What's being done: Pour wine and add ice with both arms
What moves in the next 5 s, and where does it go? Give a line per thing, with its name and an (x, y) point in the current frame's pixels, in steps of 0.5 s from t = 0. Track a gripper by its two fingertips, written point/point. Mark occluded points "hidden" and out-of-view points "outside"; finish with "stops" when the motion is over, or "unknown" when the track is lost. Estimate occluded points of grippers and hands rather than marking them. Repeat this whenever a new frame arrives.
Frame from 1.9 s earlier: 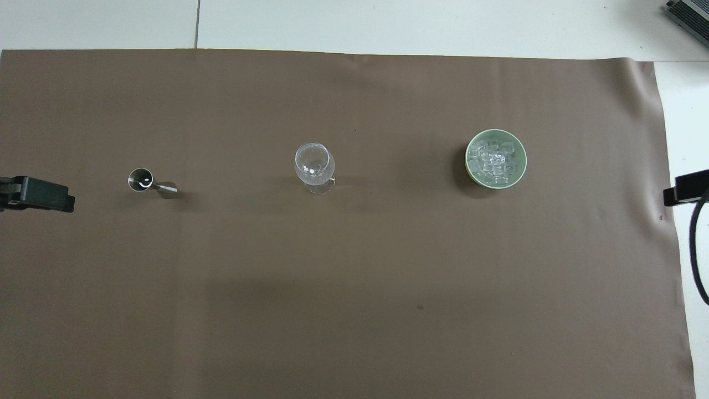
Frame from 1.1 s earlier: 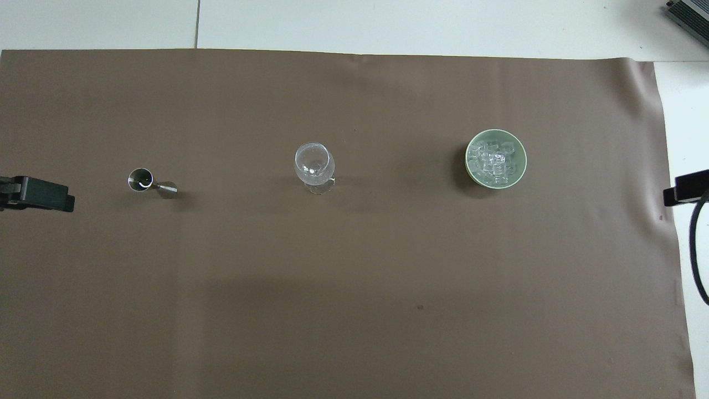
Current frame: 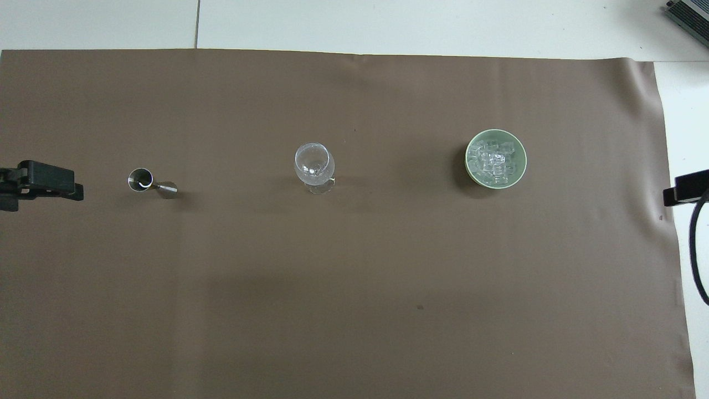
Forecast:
robot's left gripper: (73, 192)/(11, 202) (73, 184)/(17, 213) (74, 183)/(33, 227) (86, 189)/(58, 238) (90, 186)/(69, 237) (96, 183)/(81, 233) (104, 184)/(95, 231) (101, 173)/(100, 219) (106, 171)/(107, 216) (112, 172)/(115, 214) (122, 172)/(126, 212)

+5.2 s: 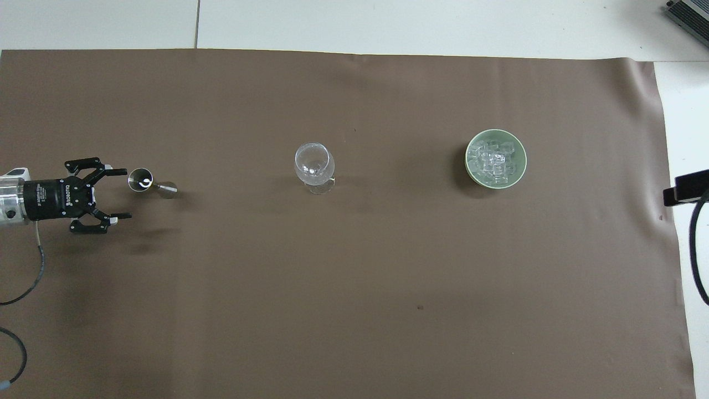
steel jigger: (152, 183) (152, 183) (152, 183) (152, 183) (152, 183) (152, 183) (152, 183) (152, 183) (154, 180) (160, 175) (177, 162)
robot's left gripper: (127, 173)/(131, 212) (138, 171)/(146, 209) (150, 168)/(159, 205) (152, 168)/(161, 204) (155, 172)/(162, 199) (157, 174)/(162, 196) (159, 178)/(162, 190) (160, 180)/(162, 189) (162, 177)/(164, 186) (175, 166)/(177, 175) (190, 157)/(192, 168)

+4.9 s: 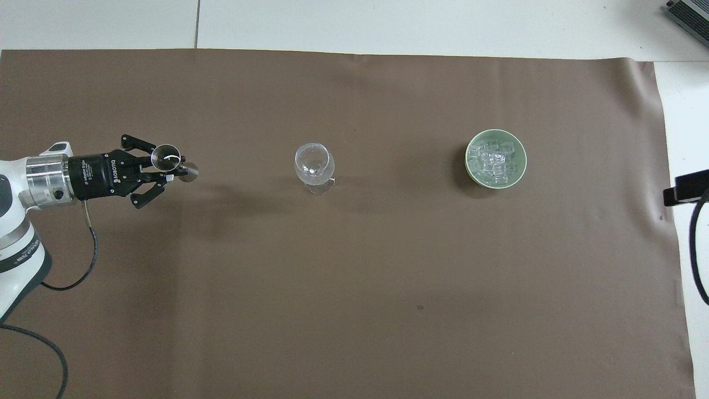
steel jigger: (174, 163) (201, 155) (227, 149) (247, 146) (263, 145) (268, 149) (275, 152) (281, 154) (284, 154) stops
robot's left gripper: (188, 158)/(190, 168) (212, 152)/(214, 162) (233, 146)/(236, 157) (249, 148)/(252, 158) (263, 146)/(266, 156) (266, 150)/(269, 160) (276, 153)/(279, 164) stops

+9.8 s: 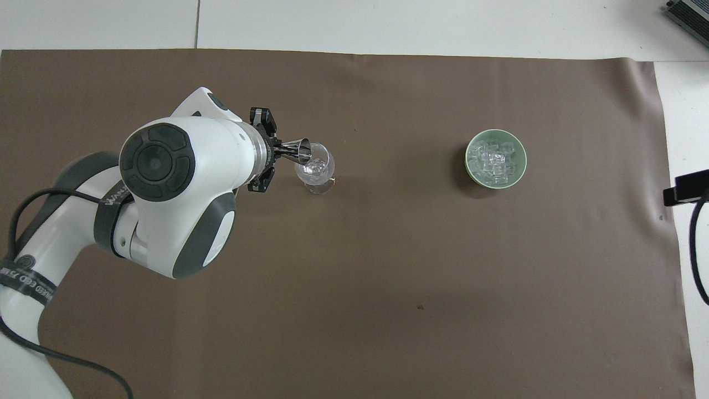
robot's right gripper: outside/(669, 198) outside/(669, 198) outside/(669, 198) outside/(669, 198) outside/(669, 198) outside/(669, 198) outside/(669, 198) outside/(669, 198) outside/(670, 198) outside/(671, 196) outside/(647, 179)

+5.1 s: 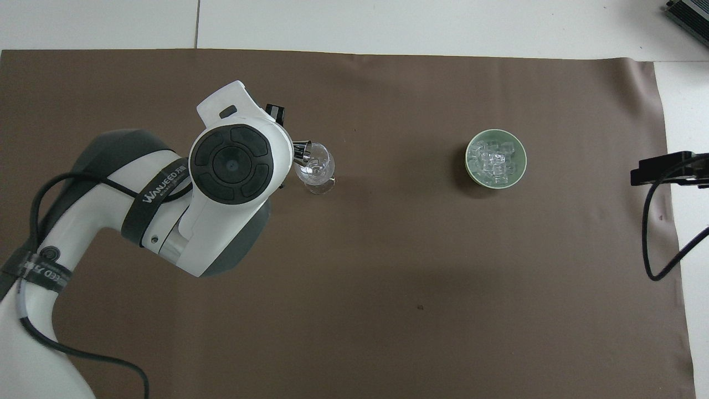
steel jigger: (291, 151) (289, 151) (288, 151) (288, 149) (291, 149) (291, 150) (291, 149) (285, 141) (258, 131) (221, 135) (181, 155)
clear ice cube: (486, 153) (486, 153) (486, 153) (486, 153) (486, 153) (486, 153) (486, 153) (487, 148) (497, 126) (453, 114) (369, 130)
robot's left gripper: (274, 139)/(272, 150) (271, 138)/(268, 149) (270, 138)/(268, 149) (270, 136)/(268, 148) (274, 138)/(272, 149) (271, 136)/(269, 148) (270, 135)/(267, 146) (266, 131)/(265, 142) (242, 125)/(242, 137) (212, 130)/(212, 142) (179, 154)/(178, 164)
robot's right gripper: (696, 179)/(633, 177) (601, 171)/(549, 170) (558, 167)/(513, 163) (537, 162)/(496, 158) (515, 160)/(477, 156) (511, 160)/(480, 156) (501, 159)/(489, 157) (500, 156)/(491, 155) (510, 134)/(499, 132) (476, 118)/(464, 117) (392, 135)/(379, 133)

